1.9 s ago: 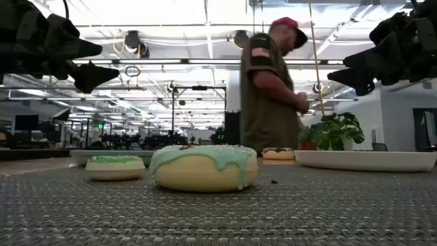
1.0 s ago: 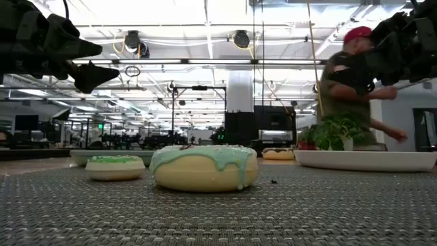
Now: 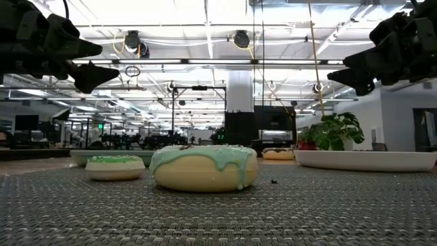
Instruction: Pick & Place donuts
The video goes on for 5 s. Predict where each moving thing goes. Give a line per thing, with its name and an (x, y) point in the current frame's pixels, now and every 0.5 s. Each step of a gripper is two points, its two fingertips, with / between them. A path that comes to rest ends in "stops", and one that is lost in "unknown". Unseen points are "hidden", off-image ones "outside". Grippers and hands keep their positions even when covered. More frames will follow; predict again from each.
robot's right gripper: (340, 71)/(332, 81) (340, 71)/(332, 81) (340, 71)/(332, 81) (340, 71)/(332, 81) (340, 71)/(332, 81) (340, 69)/(332, 83) (329, 70)/(329, 81) (326, 69)/(329, 77) (317, 46)/(323, 52) (275, 91)/(283, 88) (275, 130)/(283, 130)

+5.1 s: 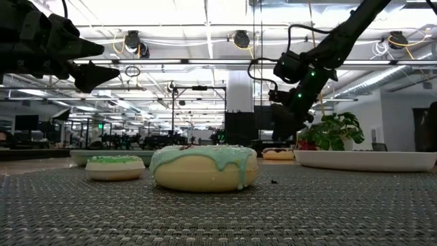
chocolate-drizzled donut: (278, 154) (278, 154) (278, 154) (277, 154) (274, 154) (275, 149) (276, 136) (276, 124) (288, 125) (306, 135) (325, 145)
robot's right gripper: (276, 132)/(284, 132) (285, 137)/(292, 135) (283, 140)/(294, 136) (281, 151)/(292, 147) (282, 149)/(292, 145) (279, 146)/(287, 144) (279, 146)/(285, 144) (275, 122)/(281, 122) (317, 94)/(322, 98) (338, 120)/(343, 124) (334, 126)/(338, 128)

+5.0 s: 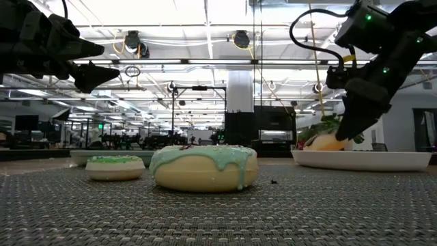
chocolate-drizzled donut: (325, 145) (327, 147) (330, 150) stops
robot's right gripper: (334, 126)/(338, 128) (308, 105)/(313, 112) (263, 71)/(265, 76) (247, 128)/(251, 125) (246, 145)/(251, 142) (247, 146)/(252, 143) (248, 146)/(253, 143) stops

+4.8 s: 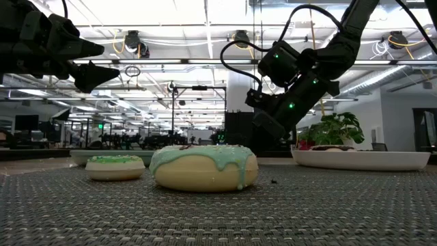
white-frosted donut: hidden hidden (230, 133) (246, 92) (282, 68) (333, 57) (340, 63) (348, 77) (351, 96) (362, 93) (382, 105)
robot's right gripper: (248, 147)/(254, 146) (245, 144)/(251, 143) (242, 122)/(247, 123) (260, 81)/(263, 89) (296, 56)/(295, 70) (342, 37)/(338, 59) (356, 24)/(346, 47) (353, 71)/(342, 92) (366, 83)/(351, 102) (366, 61)/(357, 75) (397, 90)/(404, 102)

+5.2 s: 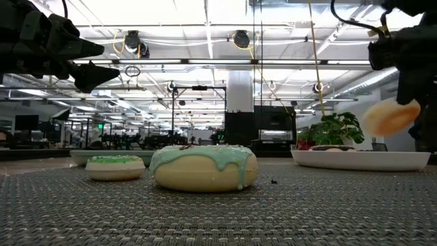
chocolate-drizzled donut: (332, 152) (332, 152) hidden hidden (318, 152) (318, 152) (317, 152) stops
white-frosted donut: (391, 117) (386, 143) (381, 143) (372, 140) (365, 138) (361, 140) (359, 140) (355, 138) (352, 136) (353, 138) (356, 144)
mint-frosted donut: (204, 168) (204, 168) (201, 168) (196, 168) stops
white plate: (361, 160) (361, 160) (347, 154) (337, 155) (333, 159) stops
robot's right gripper: (393, 93)/(399, 104) (392, 120)/(394, 127) (391, 125)/(394, 135) (380, 119)/(384, 131) (373, 113)/(376, 126) (367, 117)/(369, 126) (369, 120)/(366, 126) (363, 119)/(362, 125) (356, 113)/(356, 120) (365, 118)/(366, 127) (367, 116)/(369, 129)

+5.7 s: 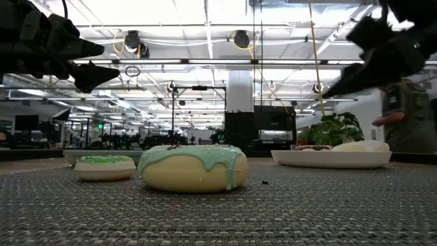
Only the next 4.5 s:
robot's right gripper: (332, 77)/(322, 83) (315, 2)/(305, 30) (315, 26)/(313, 49) (309, 13)/(297, 38) (288, 88)/(258, 86) (259, 84)/(240, 93) (245, 88)/(229, 100) (220, 106)/(222, 111) (236, 129)/(234, 132) (240, 142)/(237, 142)

